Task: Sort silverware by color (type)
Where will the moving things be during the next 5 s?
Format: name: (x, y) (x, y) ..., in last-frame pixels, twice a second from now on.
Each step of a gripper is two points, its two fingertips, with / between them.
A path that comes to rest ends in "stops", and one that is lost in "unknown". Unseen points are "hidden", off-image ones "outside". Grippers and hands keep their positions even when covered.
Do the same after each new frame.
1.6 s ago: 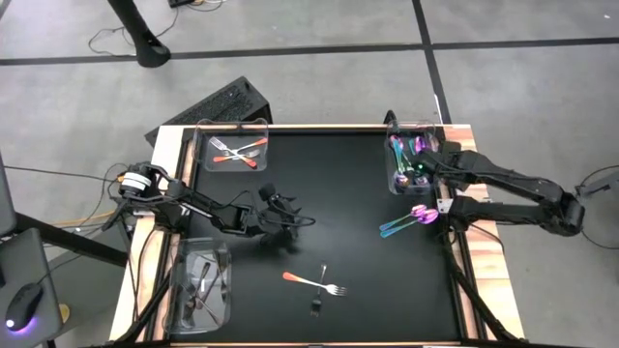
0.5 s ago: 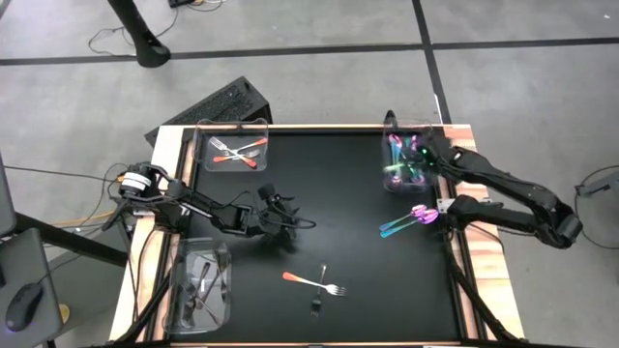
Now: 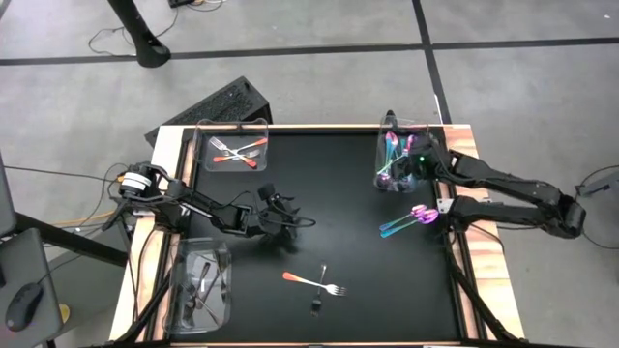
iridescent spoon: (404, 217) (405, 222) (405, 224) (405, 224) hidden hidden hidden hidden (373, 188) stops
iridescent spoon: (411, 222) (412, 225) (412, 226) (412, 226) (413, 229) (414, 233) (415, 237) stops
robot's left gripper: (295, 199)/(299, 208) (303, 201)/(307, 210) (309, 202)/(312, 211) (308, 205)/(312, 214) (307, 204)/(310, 214) stops
robot's right gripper: (393, 162)/(406, 159) (386, 223)/(389, 210) (381, 199)/(386, 189) (391, 222)/(392, 214) (399, 229)/(399, 221) (402, 227)/(401, 225) (374, 214)/(374, 214) (384, 159)/(384, 159) (378, 172)/(380, 170) (361, 181)/(366, 175) (369, 189)/(374, 184)

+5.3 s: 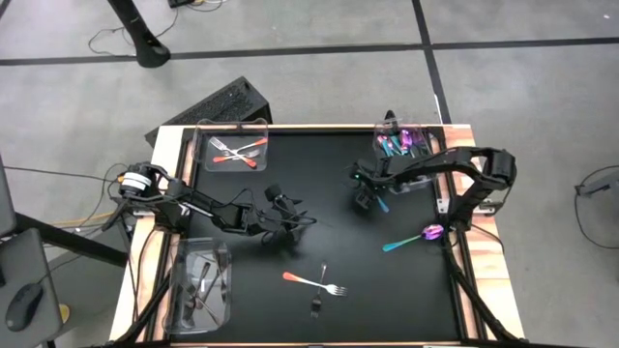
iridescent spoon: (373, 189) (374, 181) hidden hidden hidden hidden (406, 157) stops
robot's left gripper: (303, 202)/(307, 211) (303, 203)/(307, 211) (303, 203)/(307, 211) (301, 203)/(305, 212) (301, 202)/(305, 211) (300, 201)/(304, 209) (300, 201)/(305, 210) (302, 201)/(307, 209) (306, 197)/(310, 206) (305, 197)/(310, 206) (304, 187)/(309, 196)
robot's right gripper: (370, 192)/(373, 188) (363, 180)/(363, 180) (395, 142)/(395, 142) (401, 144)/(406, 141) (371, 159)/(374, 155) (384, 148)/(387, 146) (380, 197)/(382, 193) (403, 242)/(403, 237) (414, 244)/(415, 239) (411, 246)/(411, 234) (412, 237)/(413, 226)

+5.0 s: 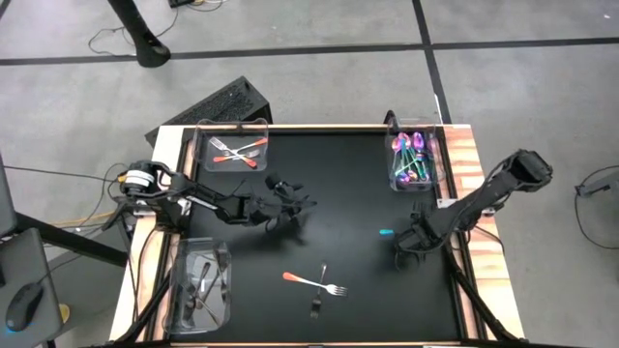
iridescent spoon: (411, 232) (408, 234) (406, 235) hidden hidden hidden hidden hidden hidden (402, 162) (405, 154)
robot's left gripper: (304, 187)/(309, 196) (304, 194)/(309, 203) (303, 187)/(308, 195) (302, 184)/(306, 193) (311, 193)/(315, 202) (317, 185)/(320, 195) (316, 197)/(318, 208) (307, 204)/(310, 214) (296, 196)/(299, 205) (294, 192)/(298, 201) (291, 202)/(296, 211)
robot's right gripper: (412, 237)/(413, 226) (409, 240)/(411, 233) (404, 236)/(404, 236) (400, 237)/(400, 236) (386, 236)/(386, 235) (360, 209)/(360, 209) (371, 188)/(371, 188) (376, 187)/(377, 187) (408, 150)/(409, 150) (426, 142)/(429, 141) (397, 152)/(410, 146)

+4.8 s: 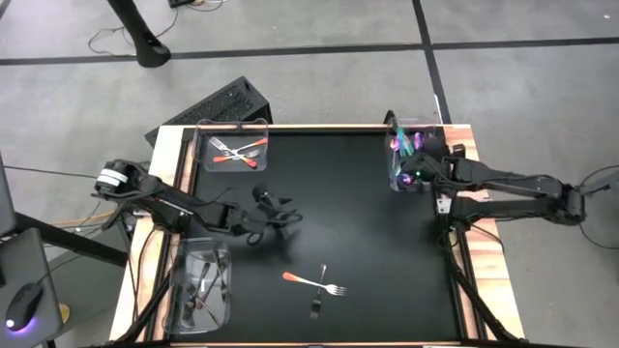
orange-handled fork: (314, 283) (314, 283) (314, 282) (314, 279) (314, 276) (314, 254) (309, 244) (307, 242) (305, 240) (277, 207) (243, 166)
black stand with round base: (138, 29) (138, 29) (138, 29) (138, 29) (138, 29) (138, 29) (138, 29) (138, 29) (138, 29) (130, 29) (120, 30)
robot's left gripper: (292, 200)/(297, 209) (286, 220)/(289, 232) (287, 245)/(288, 256) (286, 241)/(288, 252) (281, 226)/(285, 237) (295, 236)/(295, 247) (297, 239)/(296, 249) (293, 231)/(293, 241) (291, 238)/(291, 239) (269, 198)/(269, 198) (225, 156)/(225, 156)
robot's right gripper: (420, 145)/(432, 142) (362, 186)/(369, 177) (331, 252)/(335, 239) (313, 290)/(313, 275) (317, 276)/(317, 272) (313, 254)/(313, 253) (307, 246)/(307, 245) (303, 245)/(303, 244) (301, 244)/(301, 243) (308, 226)/(311, 220) (309, 223)/(312, 216)

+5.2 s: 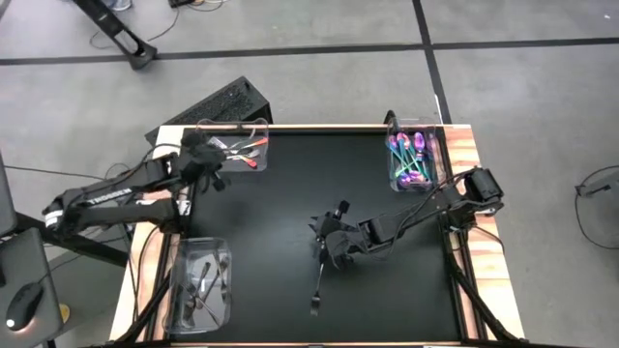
orange-handled fork: (229, 150) (232, 151) (235, 151) (239, 153) stops
black stand with round base: (116, 30) (105, 25) (94, 20) (90, 18) (90, 18) (90, 18) (78, 15) (59, 11) hidden hidden hidden
robot's left gripper: (223, 153)/(223, 153) (223, 153)/(223, 153) (227, 150)/(228, 150) (222, 140)/(226, 146) (242, 154)/(246, 161) (266, 187)/(268, 193) (275, 215)/(276, 222) (288, 229)/(289, 238) (294, 231)/(295, 242) (289, 229)/(291, 240) (286, 225)/(288, 235)
robot's right gripper: (309, 225)/(312, 219) (310, 227)/(313, 220) (312, 226)/(315, 220) (313, 226)/(316, 220) (316, 231)/(319, 224) (326, 249)/(328, 242) (320, 261)/(320, 253) (316, 280)/(312, 269) (321, 288)/(314, 273) (326, 296)/(318, 283) (316, 304)/(308, 291)

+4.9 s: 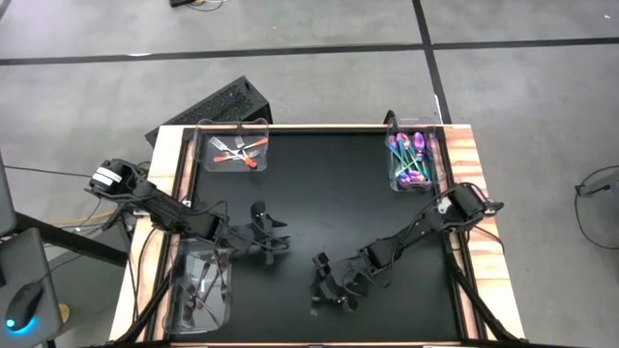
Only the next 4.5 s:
black fork: (318, 288) (319, 278) (319, 267) (319, 263) (319, 262) (319, 261) (319, 261) (319, 261) (320, 257) (320, 255)
robot's left gripper: (287, 227)/(289, 237) (286, 221)/(289, 231) (286, 219)/(289, 229) (296, 218)/(298, 229) (296, 216)/(298, 227) (292, 209)/(295, 220) (287, 209)/(290, 219) (302, 224)/(302, 232) (301, 233)/(301, 242) (301, 236)/(302, 244)
robot's right gripper: (318, 303)/(310, 290) (319, 288)/(313, 276) (314, 269)/(313, 255) (311, 294)/(304, 281) (319, 301)/(311, 290) (330, 260)/(328, 254) (311, 265)/(310, 260) (310, 273)/(308, 268) (308, 287)/(306, 281) (306, 289)/(303, 280)

